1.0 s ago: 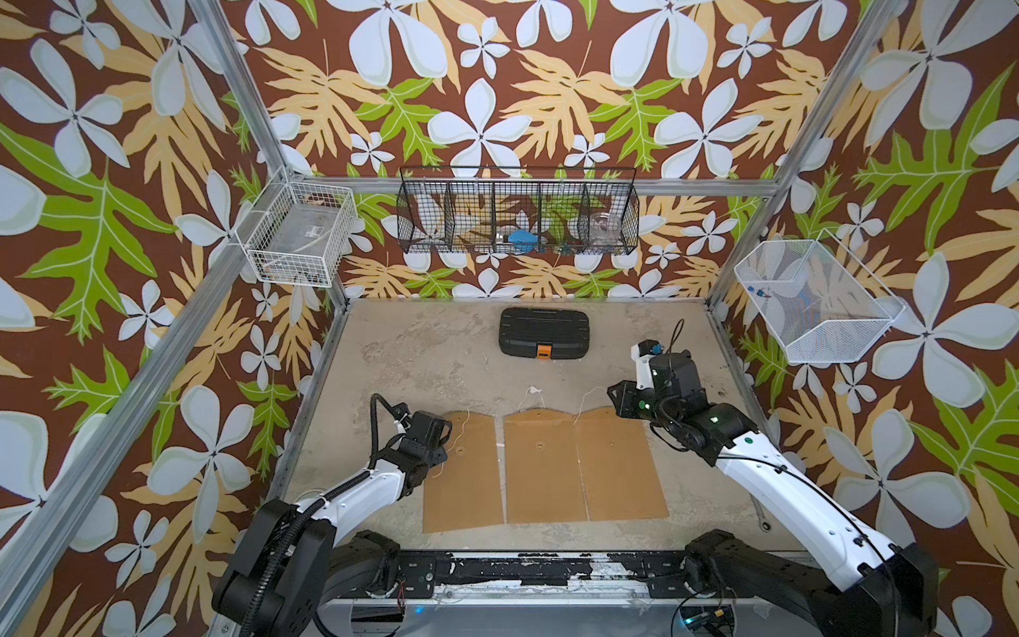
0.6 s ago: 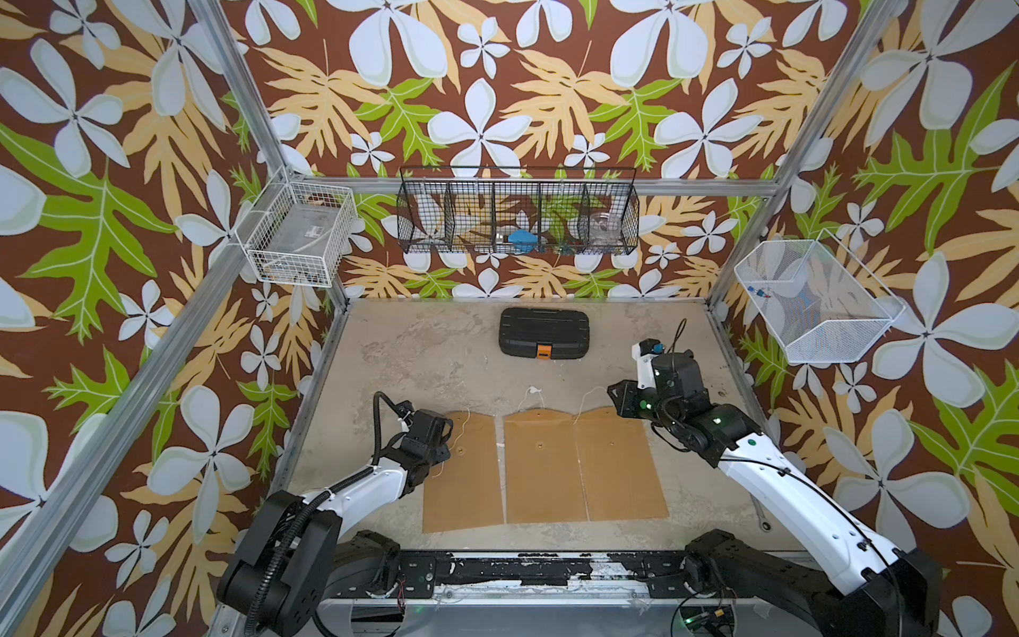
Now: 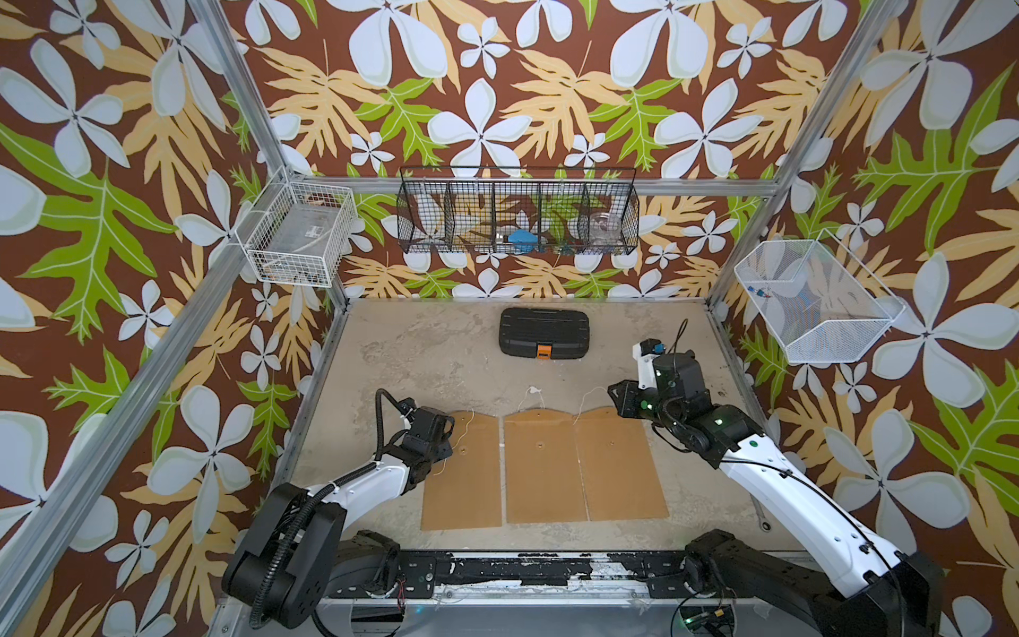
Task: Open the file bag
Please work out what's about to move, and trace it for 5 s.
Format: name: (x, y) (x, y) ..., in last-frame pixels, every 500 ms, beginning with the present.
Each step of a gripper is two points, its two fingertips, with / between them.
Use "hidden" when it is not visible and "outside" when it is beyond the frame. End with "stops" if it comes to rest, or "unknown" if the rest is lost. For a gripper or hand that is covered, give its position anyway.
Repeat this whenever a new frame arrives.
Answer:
robot's left gripper: (427, 446)/(439, 441) (426, 446)/(440, 439) (410, 418)/(440, 404) (388, 410)/(427, 392) (361, 410)/(400, 390) (367, 408)/(408, 396) (376, 398)/(417, 389) stops
robot's right gripper: (609, 389)/(617, 390) (609, 389)/(617, 390) (613, 391)/(622, 392) (623, 394)/(655, 396) (646, 397)/(691, 405) (655, 403)/(702, 411) (659, 404)/(705, 414) (675, 407)/(720, 420) (665, 396)/(710, 405) (658, 389)/(701, 395) (657, 387)/(698, 393)

